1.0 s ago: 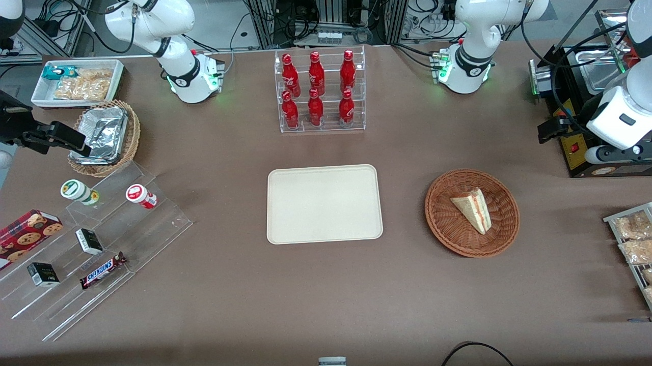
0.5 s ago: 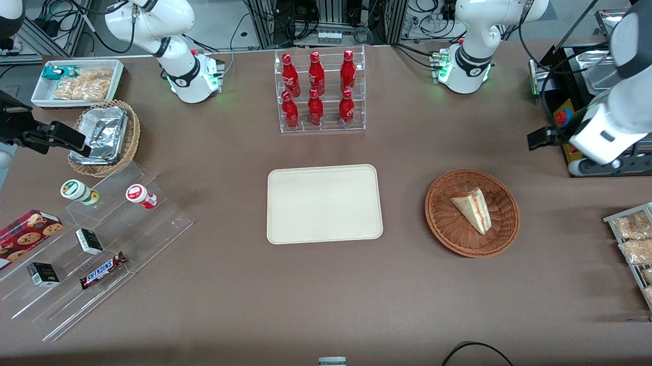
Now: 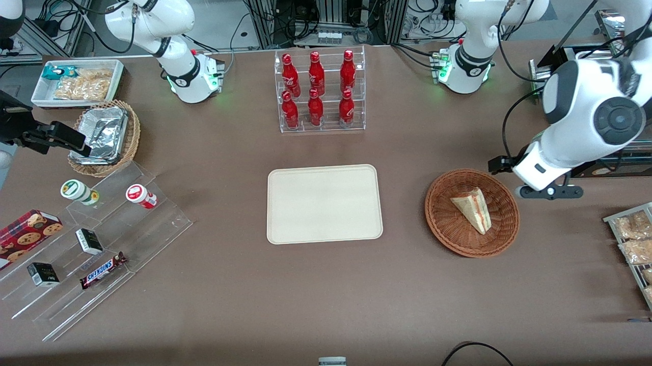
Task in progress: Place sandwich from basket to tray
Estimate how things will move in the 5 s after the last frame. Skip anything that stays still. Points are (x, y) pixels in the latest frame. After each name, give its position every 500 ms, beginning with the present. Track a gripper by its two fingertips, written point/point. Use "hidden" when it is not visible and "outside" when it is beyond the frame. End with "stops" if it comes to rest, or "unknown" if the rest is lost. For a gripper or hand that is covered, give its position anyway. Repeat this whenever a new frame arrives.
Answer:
triangular sandwich: (474, 209) (474, 209) (474, 209) (474, 209) (474, 209) (475, 209) (459, 204) (424, 201) (384, 201) (344, 200) (326, 203)
gripper: (495, 171)/(530, 170) (480, 183)/(510, 179) (476, 195)/(499, 181) (470, 203)/(490, 187) (464, 206)/(482, 189) (469, 206)/(477, 199) (467, 195)/(471, 192) (416, 182)/(421, 181) (356, 181)/(360, 180) (327, 187)/(332, 186) (323, 192)/(327, 191)

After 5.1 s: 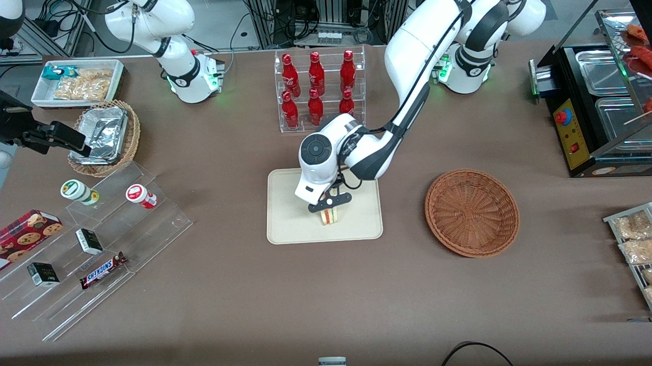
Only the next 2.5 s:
gripper: (323, 193)/(327, 191) (314, 196)/(331, 190) (314, 194)/(342, 185) (352, 196)/(382, 186) (410, 190)/(443, 183) (471, 164)/(508, 163)

